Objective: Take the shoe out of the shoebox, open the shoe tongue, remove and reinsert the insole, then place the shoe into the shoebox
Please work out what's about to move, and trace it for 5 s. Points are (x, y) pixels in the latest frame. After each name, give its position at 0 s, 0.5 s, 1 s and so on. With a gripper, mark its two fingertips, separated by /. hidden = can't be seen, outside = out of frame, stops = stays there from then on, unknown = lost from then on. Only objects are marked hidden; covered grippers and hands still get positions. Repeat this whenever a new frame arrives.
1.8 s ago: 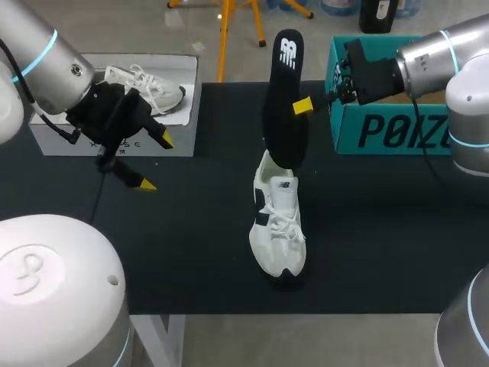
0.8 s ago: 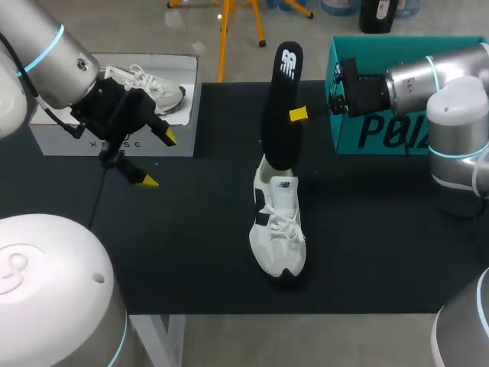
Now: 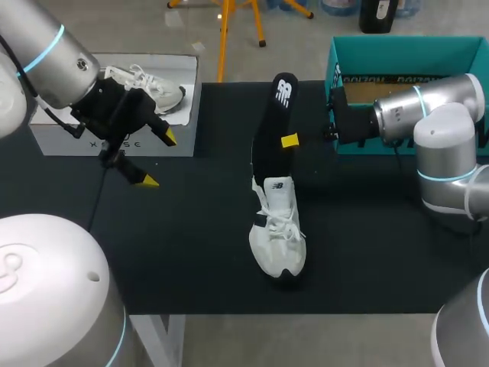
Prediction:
black insole: (275, 138) (276, 148) (276, 158) (277, 167) (277, 166) (277, 176) (276, 186) (276, 191) (276, 196) (276, 202) (276, 209)
robot's right gripper: (282, 145)/(282, 145) (284, 150)/(284, 150) (284, 168)/(284, 168) (281, 168)/(284, 167) (281, 157)/(284, 156) (282, 170)/(282, 170) (279, 183)/(280, 182) (276, 168)/(279, 166) (276, 182)/(277, 182) (269, 174)/(274, 171) (274, 170)/(274, 170)

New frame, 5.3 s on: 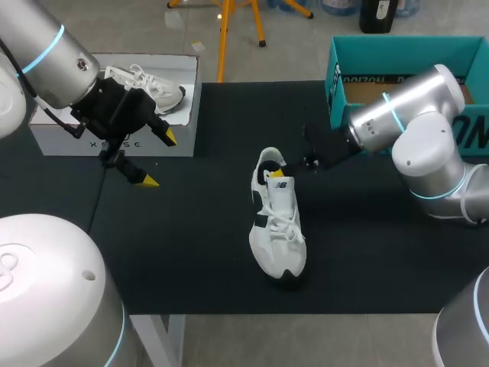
robot's right gripper: (272, 181)/(272, 181) (267, 173)/(272, 170) (269, 156)/(284, 148) (268, 162)/(293, 157) (270, 157)/(292, 153) (276, 164)/(277, 164) (272, 186)/(272, 186) (269, 185)/(269, 185) (279, 180)/(279, 180) (273, 193)/(275, 193) (259, 192)/(286, 187)

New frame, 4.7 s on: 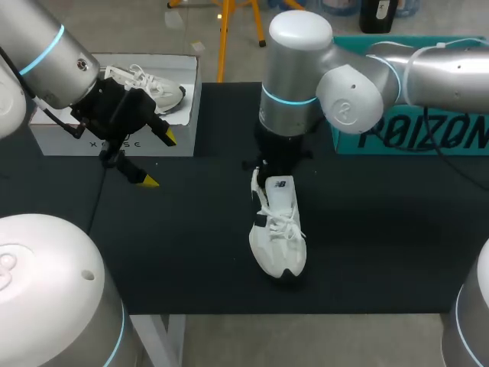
robot's right gripper: (266, 194)/(277, 192) (257, 185)/(286, 179) (266, 171)/(303, 161) (292, 202)/(303, 200) (285, 204)/(286, 204) (277, 186)/(277, 186) (280, 186)/(290, 177) (273, 186)/(284, 159) (273, 174)/(270, 143) (268, 169)/(270, 140) (270, 172)/(271, 145)

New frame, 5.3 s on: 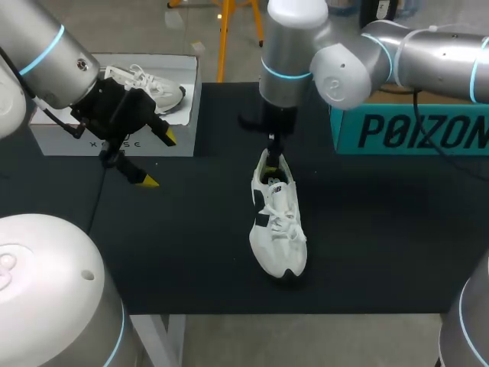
black insole: (276, 217) (278, 217) (278, 173) (303, 121) (320, 100) hidden hidden hidden hidden hidden hidden
white sneaker: (277, 217) (278, 217) (278, 172) (301, 121) (318, 100) (347, 87) (394, 67) (410, 59) (413, 69) (415, 82) (417, 97)
robot's right gripper: (272, 169)/(273, 147) (271, 159)/(271, 156) (279, 123)/(280, 119) (328, 51)/(330, 47) (347, 40)/(349, 37) (390, 30)/(393, 27) (452, 29)/(456, 27) (472, 35)/(476, 34) (470, 52)/(475, 52) (474, 67)/(478, 67) (474, 87)/(478, 86)

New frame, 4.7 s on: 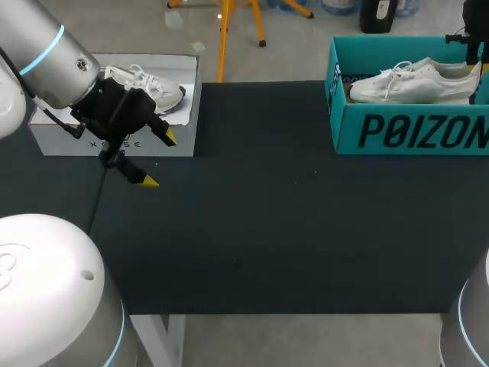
white sneaker: (417, 88) (417, 102) (414, 112) stops
robot's left gripper: (171, 148)/(156, 183) (171, 148)/(156, 183) (171, 148)/(156, 183) (171, 148)/(156, 183) (171, 148)/(156, 183) (171, 148)/(156, 183) (148, 133)/(127, 167) (119, 127)/(90, 153) (98, 119)/(63, 138) (97, 116)/(60, 132) (73, 97)/(34, 102)
robot's right gripper: (474, 75)/(478, 75) (474, 93)/(478, 93) (467, 106)/(471, 106) (458, 106)/(473, 105) (442, 78)/(478, 75) (428, 91)/(466, 85) (429, 97)/(468, 91) stops

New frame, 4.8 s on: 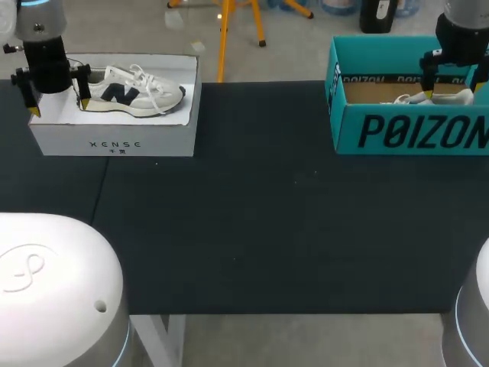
white sneaker with black N logo: (128, 92) (128, 92) (128, 92) (128, 92) (128, 92) (127, 91) (127, 87) (137, 63) (165, 68) (199, 112) (211, 132)
robot's left gripper: (81, 108)/(42, 115) (70, 89)/(33, 90) (78, 72)/(44, 73) (90, 70)/(57, 70) (86, 72)/(58, 73) (87, 74)/(71, 73) (79, 72)/(75, 72) (80, 47)/(77, 47) (122, 39)/(119, 38) (143, 96)/(140, 95) (152, 114)/(149, 113)

